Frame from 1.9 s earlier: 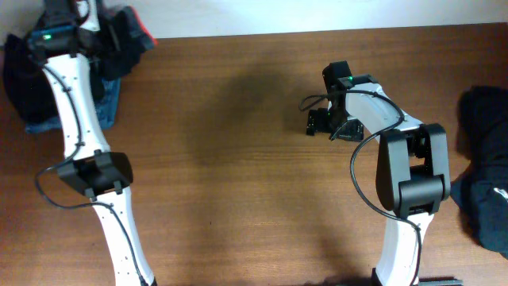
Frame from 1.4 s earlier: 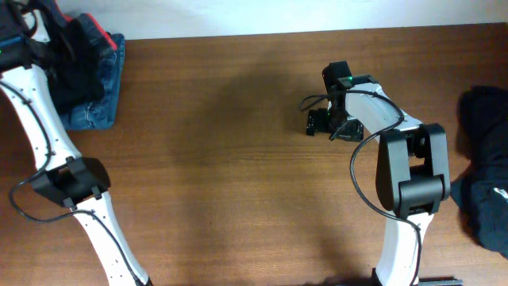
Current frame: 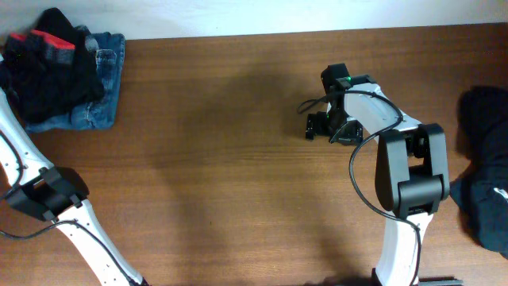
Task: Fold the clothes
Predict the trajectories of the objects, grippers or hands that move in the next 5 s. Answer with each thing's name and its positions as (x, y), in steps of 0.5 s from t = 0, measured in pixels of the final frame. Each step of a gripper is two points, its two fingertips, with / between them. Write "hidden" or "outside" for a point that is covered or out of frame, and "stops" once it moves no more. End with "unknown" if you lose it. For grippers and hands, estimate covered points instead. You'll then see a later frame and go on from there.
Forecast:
robot's left gripper: (12, 86)/(43, 63) (15, 79)/(43, 55) outside/(27, 37) (32, 37)/(32, 37) (67, 51)/(67, 51) (57, 45)/(57, 45) (42, 54)/(42, 54) (42, 53)/(42, 53) (33, 35)/(33, 35) (62, 53)/(62, 53) (65, 51)/(67, 50)

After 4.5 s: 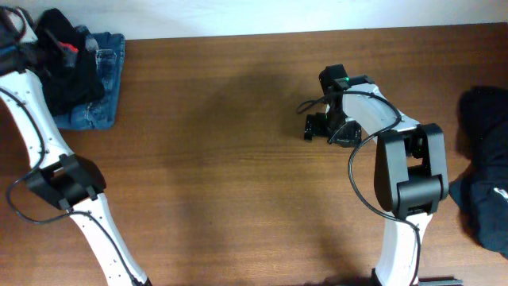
robot's left gripper: (59, 51)/(59, 51) (65, 51)/(66, 50) (30, 33)/(59, 14) (34, 45)/(64, 21) (52, 60)/(78, 35) stops
robot's right gripper: (310, 142)/(343, 147) (310, 143)/(343, 148) (323, 121)/(361, 128) (355, 141)/(402, 151) (376, 163)/(428, 177) (385, 184)/(436, 198) (383, 184)/(434, 198) (383, 179)/(433, 193) (376, 165)/(419, 178) (363, 164)/(400, 168) (377, 161)/(415, 164)

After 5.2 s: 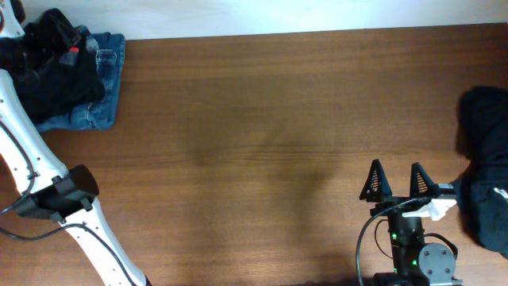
robot's left gripper: (52, 61)/(79, 36) (52, 61)/(79, 36) (52, 61)/(79, 36) (52, 61)/(79, 36) (52, 61)/(79, 36) (53, 61)/(79, 36) (56, 56)/(85, 32) (103, 82)/(146, 65) (112, 142)/(159, 129) (120, 147)/(166, 148) (136, 170)/(178, 173)
robot's right gripper: (377, 160)/(415, 163) (369, 163)/(405, 166) (363, 168)/(398, 173) stops

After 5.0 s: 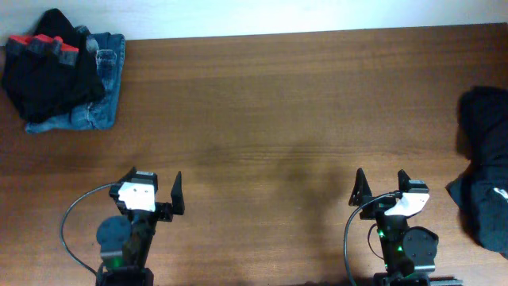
robot's left gripper: (136, 170)/(178, 173) (135, 175)/(178, 180) (137, 182)/(179, 186) stops

